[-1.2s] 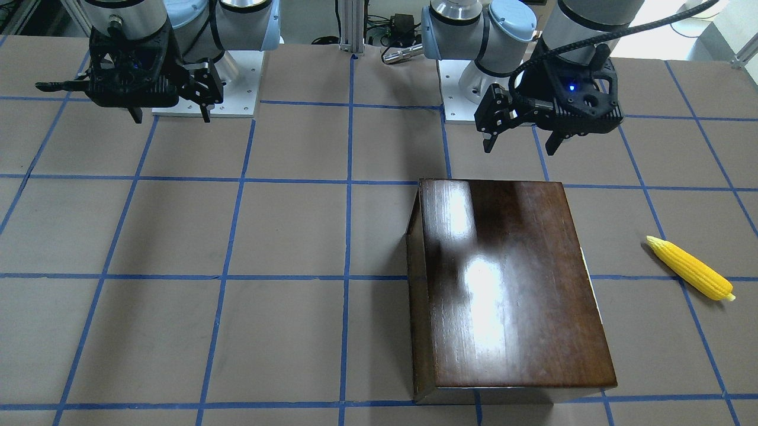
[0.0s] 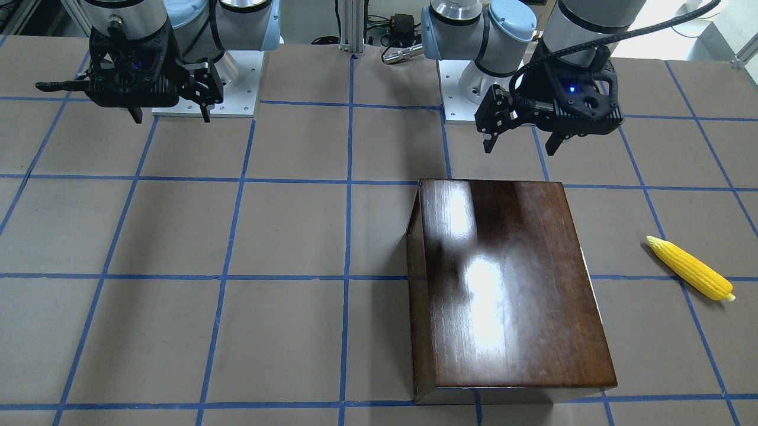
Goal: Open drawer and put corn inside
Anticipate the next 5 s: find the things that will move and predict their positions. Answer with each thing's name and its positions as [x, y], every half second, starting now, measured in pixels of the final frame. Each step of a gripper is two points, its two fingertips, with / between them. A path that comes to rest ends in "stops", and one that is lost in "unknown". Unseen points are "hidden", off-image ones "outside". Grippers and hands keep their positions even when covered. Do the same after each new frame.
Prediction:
robot's left gripper: [544, 153]/[488, 151] [552, 155]/[495, 152] [601, 162]/[545, 160] [684, 171]/[630, 168] [700, 209]/[651, 205] [679, 255]/[636, 251] [652, 275]/[614, 269] [630, 285]/[595, 277] [620, 289]/[585, 279] [613, 291]/[579, 282] [614, 293]/[580, 284]

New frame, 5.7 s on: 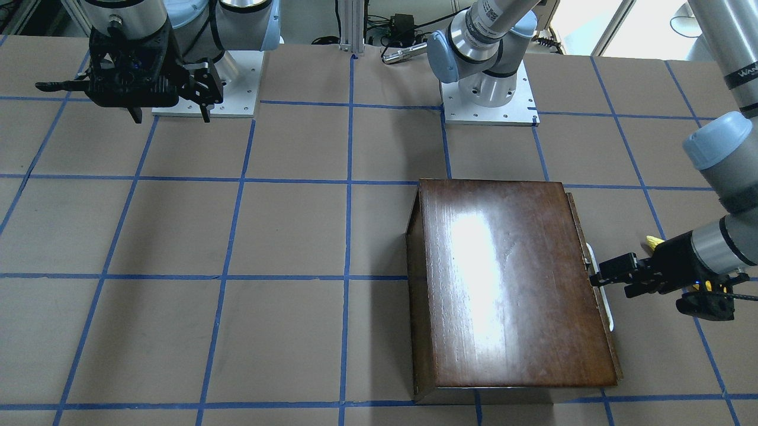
wooden drawer with white handle: [538, 290] [546, 290] [554, 290] [562, 290] [569, 290] [575, 290] [579, 290] [585, 290] [590, 290] [596, 290] [600, 290]
robot's left gripper: [623, 292]/[589, 284] [630, 291]/[596, 283] [642, 287]/[610, 281] [647, 286]/[615, 280] [655, 283]/[624, 279] [659, 283]/[627, 278] [664, 282]/[633, 277] [669, 280]/[638, 276] [672, 278]/[642, 275] [679, 276]/[650, 273] [687, 273]/[656, 270]

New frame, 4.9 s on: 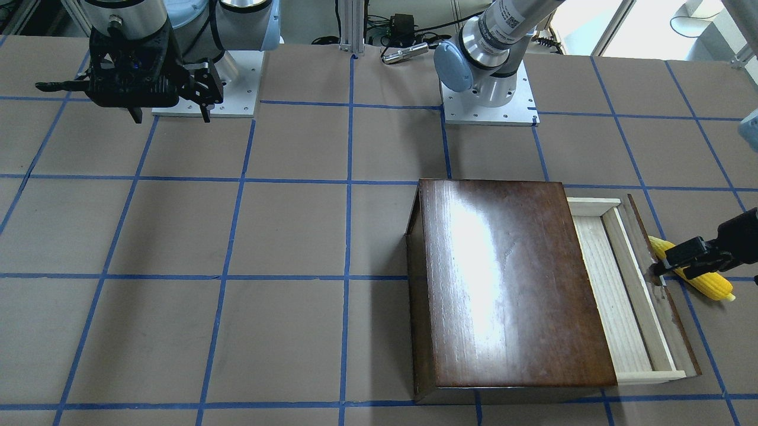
yellow corn cob: [690, 269] [690, 269] [690, 269] [691, 268] [692, 266] [693, 265] [692, 265] [690, 266] [694, 265] [700, 262] [713, 258]
robot's left gripper: [683, 275]/[653, 272] [713, 268]/[678, 267] [740, 265]/[699, 267] [737, 268]/[700, 272] [716, 272]/[681, 276] [706, 277]/[672, 280] [704, 278]/[671, 282] [693, 281]/[678, 282] [693, 281]/[678, 282] [688, 282]/[685, 282] [693, 283]/[691, 283]

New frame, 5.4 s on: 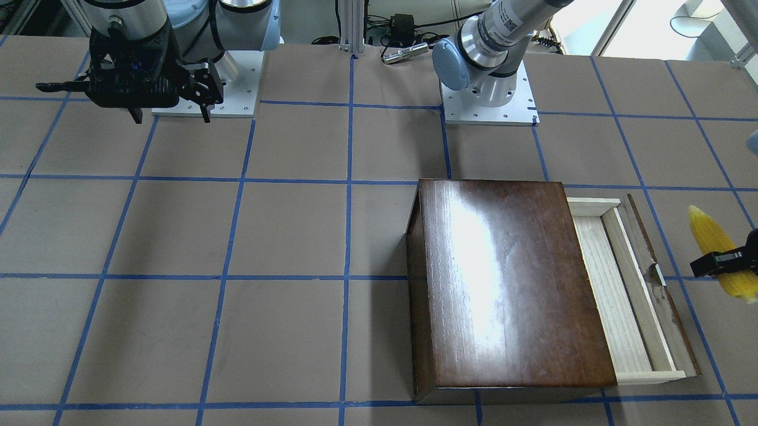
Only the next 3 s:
yellow corn cob: [724, 254] [690, 251] [656, 248] [620, 270] [608, 280] stops
robot's left gripper: [705, 278]/[703, 278] [692, 272]/[689, 272] [637, 272]/[634, 272] [639, 272]/[614, 272] [662, 262]/[610, 261] [635, 218]/[578, 218] [560, 164]/[502, 160]

